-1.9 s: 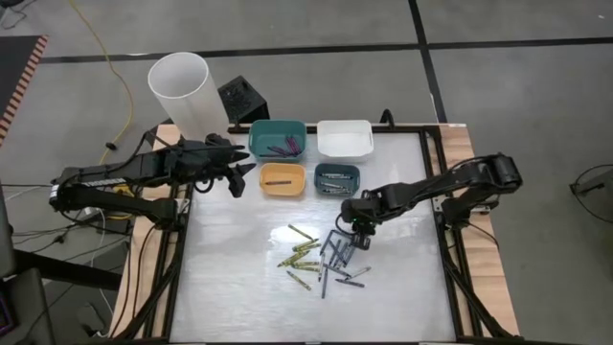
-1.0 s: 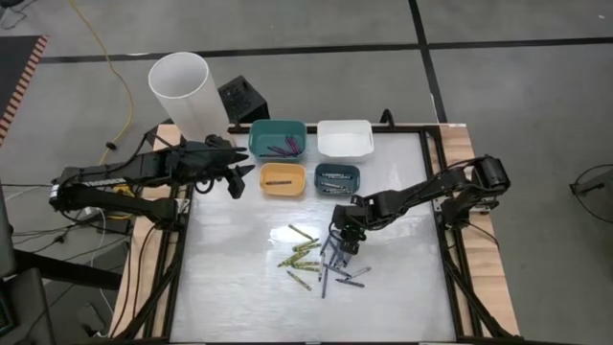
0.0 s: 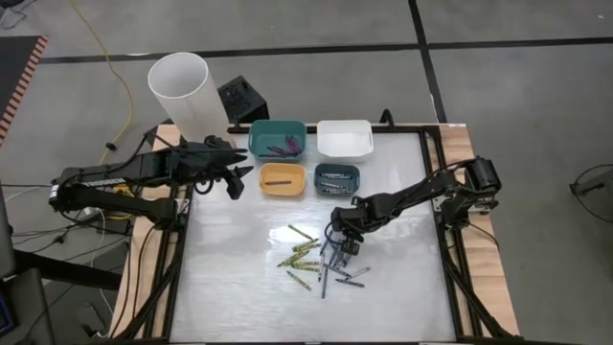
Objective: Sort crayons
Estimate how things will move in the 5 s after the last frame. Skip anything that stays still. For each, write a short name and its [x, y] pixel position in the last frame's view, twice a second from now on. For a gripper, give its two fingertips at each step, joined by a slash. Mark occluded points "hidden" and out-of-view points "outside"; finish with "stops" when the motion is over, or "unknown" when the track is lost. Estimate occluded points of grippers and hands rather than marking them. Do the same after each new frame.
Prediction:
dark purple crayon: [345, 251] [335, 226] [306, 193] [283, 178] stops
robot's left gripper: [248, 158]/[253, 167] [248, 160]/[253, 168] [248, 160]/[253, 169] [248, 160]/[253, 169] [242, 158]/[247, 167] [240, 156]/[245, 165] [240, 156]/[245, 165] [253, 166]/[257, 175] [269, 195]/[272, 204] [260, 211]/[260, 222] [252, 220]/[251, 232]
robot's right gripper: [345, 234]/[346, 231] [338, 226]/[338, 226] [308, 193]/[308, 193] [283, 178]/[283, 178] [279, 179]/[279, 179] [282, 181]/[282, 178] [294, 171]/[295, 164] [357, 202]/[357, 194] [367, 256]/[366, 249] [354, 274]/[354, 266] [360, 281]/[359, 273]

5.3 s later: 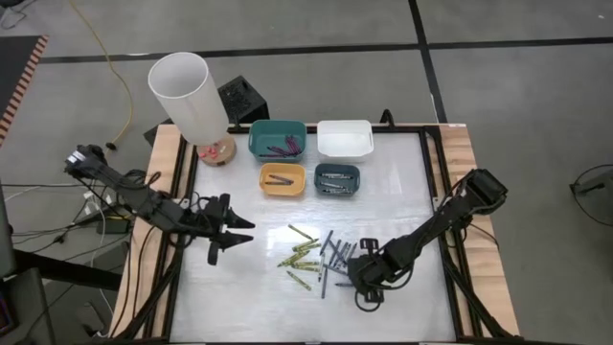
robot's left gripper: [255, 227]/[253, 237] [255, 229]/[254, 238] [255, 229]/[254, 238] [249, 222]/[247, 231] [239, 209]/[236, 218] [238, 199]/[237, 207] [238, 193]/[238, 202] [242, 190]/[242, 198] stops
robot's right gripper: [360, 279]/[360, 271] [363, 277]/[362, 273] [361, 275]/[361, 275] [352, 270]/[352, 270] [334, 243]/[334, 243] [334, 185]/[334, 185] [335, 177]/[335, 177] [332, 180]/[332, 180] [333, 183]/[333, 180] [330, 179]/[331, 175] [323, 228]/[323, 223]

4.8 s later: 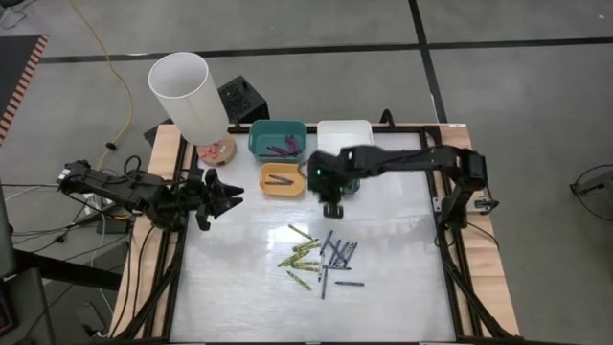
robot's left gripper: [244, 191]/[243, 198] [244, 194]/[242, 202] [245, 197]/[244, 205] [245, 197]/[244, 205] [249, 198]/[249, 206] stops
robot's right gripper: [320, 203]/[320, 199] [329, 243]/[329, 239] [338, 269]/[339, 264] [350, 285]/[351, 280] [347, 284]/[348, 275] [347, 284]/[347, 274] [347, 292]/[347, 283] [349, 286]/[349, 283] [348, 286]/[348, 285] [333, 279]/[333, 279] [311, 240]/[311, 240]

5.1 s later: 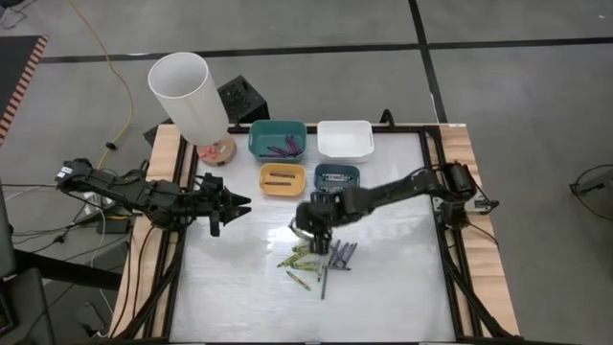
robot's left gripper: [251, 201]/[251, 208] [250, 197]/[251, 204] [249, 192]/[251, 199] [249, 192]/[251, 199] [249, 192]/[251, 199] [249, 193]/[251, 199] [250, 196]/[251, 203] [250, 205]/[249, 212] [249, 205]/[247, 212] [247, 189]/[247, 195] [244, 183]/[246, 188]
robot's right gripper: [307, 231]/[307, 231] [284, 183]/[284, 183] [281, 168]/[281, 168] [278, 173]/[278, 173] [280, 181]/[280, 178] [281, 177]/[282, 173] [300, 211]/[301, 206] [304, 255]/[304, 250] [328, 269]/[329, 263] [360, 239]/[362, 234] [346, 238]/[348, 233]

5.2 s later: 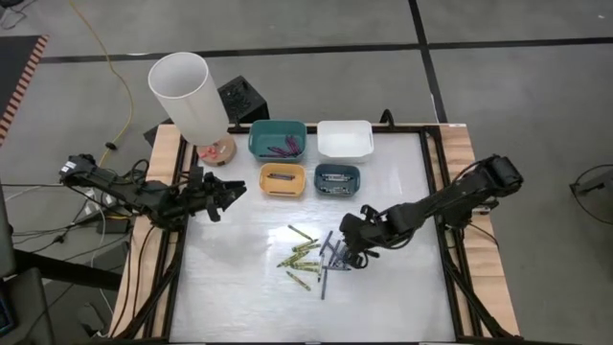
dark purple crayon: [336, 252] hidden hidden hidden hidden hidden hidden hidden [278, 174] [279, 178] [279, 180]
robot's left gripper: [244, 182]/[246, 188] [246, 186]/[246, 191] [247, 191]/[247, 197] [247, 192]/[248, 199] [247, 191]/[248, 196] [247, 192]/[248, 198] [248, 194]/[248, 199] [247, 190]/[248, 196] stops
robot's right gripper: [344, 242]/[346, 237] [328, 251]/[331, 243] [327, 249]/[331, 241] [332, 246]/[332, 246] [312, 242]/[312, 242] [276, 185]/[276, 185] [267, 174]/[267, 173] [274, 167]/[274, 167] [271, 168]/[271, 168] [269, 174]/[270, 173] [270, 176]/[271, 173]

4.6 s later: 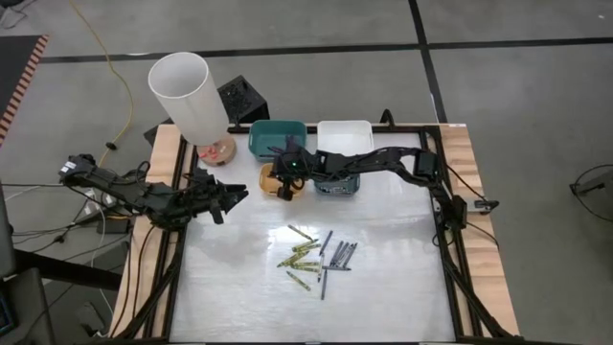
robot's left gripper: [246, 186]/[248, 192] [247, 188]/[248, 193] [248, 195]/[249, 200] [246, 192]/[249, 196] [250, 200]/[251, 205] [249, 202]/[250, 208] [246, 200]/[247, 206] [245, 197]/[246, 203] [244, 200]/[246, 205] [244, 199]/[246, 205] [244, 195]/[246, 200]
robot's right gripper: [270, 175]/[271, 174] [271, 176]/[271, 173] [306, 186]/[308, 183] [336, 240]/[339, 239] [334, 251]/[338, 251] [330, 234]/[333, 234] [327, 230]/[331, 230] [325, 239]/[329, 240] [327, 240]/[329, 240] [327, 234]/[327, 234] [317, 215]/[317, 215]

